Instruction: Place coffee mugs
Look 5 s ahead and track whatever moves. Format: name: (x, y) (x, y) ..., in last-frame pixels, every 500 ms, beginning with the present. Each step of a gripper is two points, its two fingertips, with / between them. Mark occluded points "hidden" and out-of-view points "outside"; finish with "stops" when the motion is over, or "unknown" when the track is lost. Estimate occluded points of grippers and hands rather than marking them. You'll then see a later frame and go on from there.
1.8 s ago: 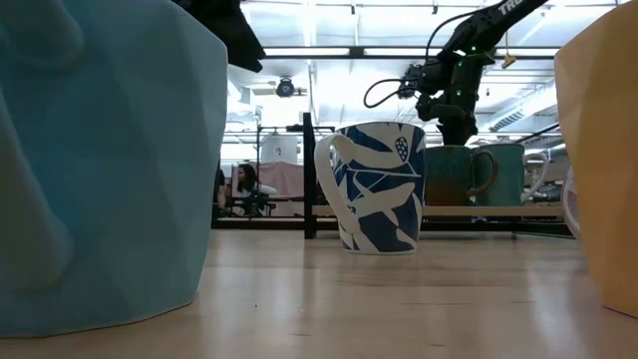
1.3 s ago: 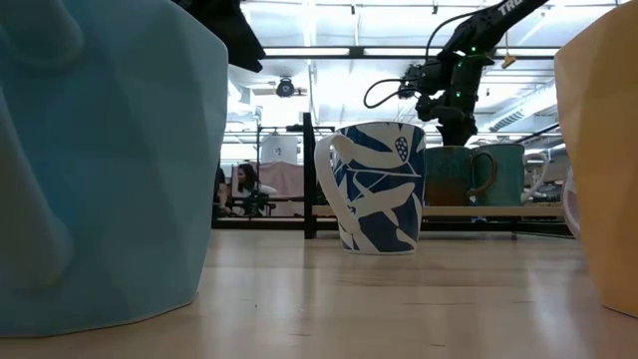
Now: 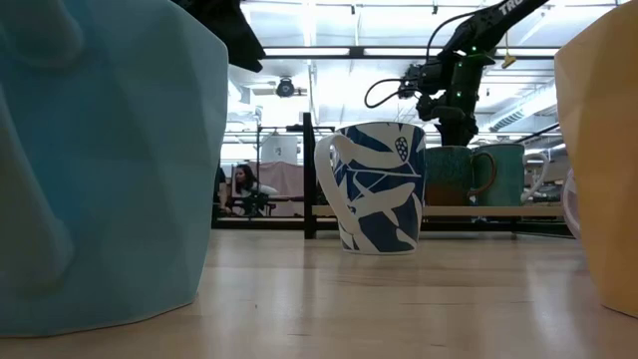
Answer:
robot's right gripper: (444, 161)/(449, 163) (445, 131)/(450, 133) (423, 84)/(426, 94) (409, 51)/(409, 68) (404, 22)/(400, 44) outside/(393, 24) (390, 74)/(397, 98) (407, 120)/(418, 136) (398, 139)/(410, 154) (396, 149)/(406, 162) (401, 154)/(404, 159)

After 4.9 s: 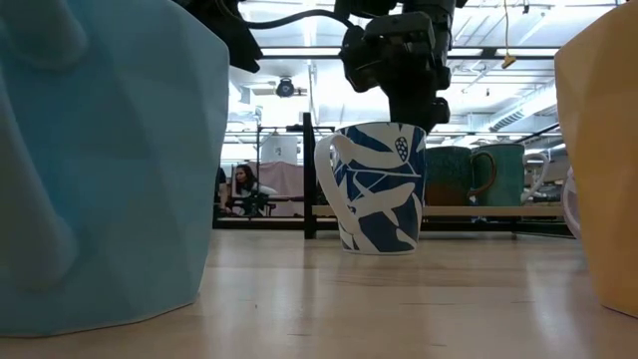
blue and white patterned mug: (374, 187) (404, 182) (413, 161) (409, 134) (396, 123) (396, 144) (396, 155) (395, 166) (397, 173) stops
robot's right gripper: (400, 153)/(405, 160) (401, 156)/(401, 156) (397, 143)/(397, 143) (393, 102)/(392, 102) (379, 102)/(379, 102) (382, 117)/(381, 117) (386, 121)/(386, 121) (381, 140)/(381, 140) (383, 148)/(382, 148) (384, 148)/(383, 148) (379, 153)/(378, 153)

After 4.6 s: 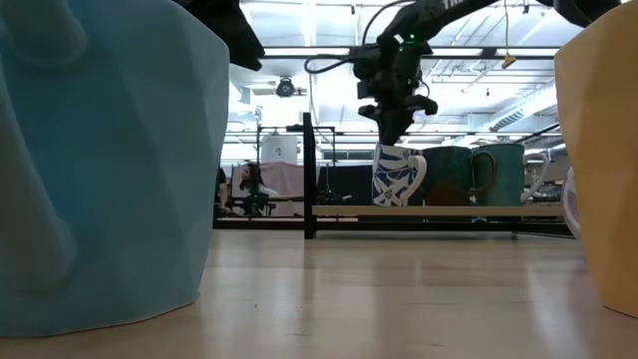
blue and white patterned mug: (398, 176) (392, 176) (389, 177) (386, 177) (384, 177) (384, 177) (384, 177) (383, 177) (385, 177) (389, 177) (398, 177)
robot's right gripper: (384, 151)/(383, 151) (379, 153)/(378, 153) (378, 152)/(375, 152) (376, 154)/(371, 154) (373, 154)/(367, 153) (375, 155)/(373, 154) (382, 157)/(382, 156) (385, 158)/(388, 159) (389, 165)/(392, 166) (391, 166)/(391, 166) (400, 167)/(401, 167)

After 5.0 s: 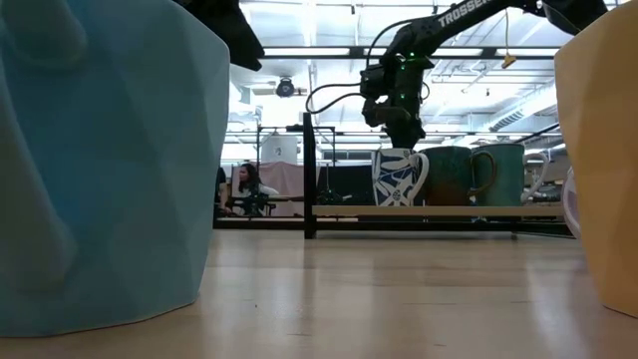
robot's left gripper: (261, 72)/(264, 61) (261, 72)/(264, 61) (261, 72)/(264, 61) (261, 72)/(264, 61) (261, 72)/(264, 61) (261, 72)/(264, 61) (246, 84)/(249, 73) (170, 117)/(165, 109) (152, 135)/(140, 130) (132, 174)/(118, 172) (133, 172)/(133, 172)
robot's right gripper: (400, 167)/(401, 167) (400, 168)/(401, 168) (399, 168)/(402, 169) (398, 168)/(403, 170) (399, 168)/(404, 169) (400, 139)/(404, 142) (371, 77)/(375, 89) (359, 50)/(361, 65) (350, 25)/(349, 41) (347, 20)/(345, 37) (345, 20)/(344, 36)

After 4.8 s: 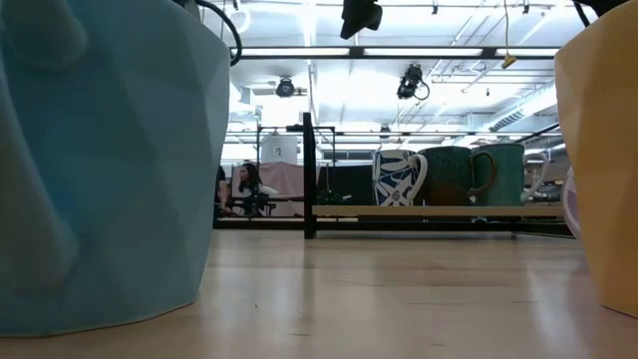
robot's left gripper: (128, 174)/(125, 172) (133, 173)/(134, 173) (134, 173)/(136, 172) (144, 171)/(147, 170) (144, 171)/(147, 170) (146, 171)/(149, 170) (144, 171)/(153, 169) (146, 172)/(160, 167) (190, 138)/(197, 131) (212, 124)/(207, 121) (216, 141)/(208, 139)
robot's right gripper: (346, 20)/(345, 37) (335, 16)/(334, 33) (327, 13)/(325, 29) stops

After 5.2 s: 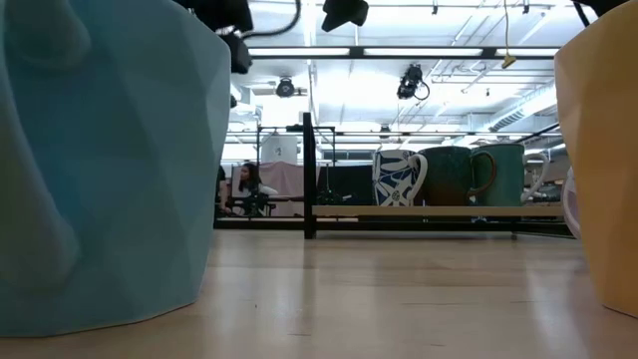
purple and white mug: hidden hidden (204, 190) (221, 189) (228, 191) (232, 192) (235, 192) stops
robot's left gripper: (214, 155)/(206, 153) (210, 179)/(204, 177) (206, 180)/(207, 180) (204, 180)/(207, 180) (205, 179)/(209, 178) (199, 180)/(215, 176) (197, 168)/(216, 160) (195, 137)/(212, 125) (205, 88)/(210, 73) (191, 88)/(193, 76) (184, 92)/(186, 80)
robot's right gripper: (327, 13)/(326, 29) (328, 13)/(327, 29) (353, 15)/(350, 31) (354, 25)/(353, 39) (354, 25)/(351, 38) (354, 25)/(351, 38) (354, 25)/(352, 38) (353, 25)/(352, 38) (321, 6)/(323, 24) (293, 42)/(302, 60) (275, 92)/(289, 106)

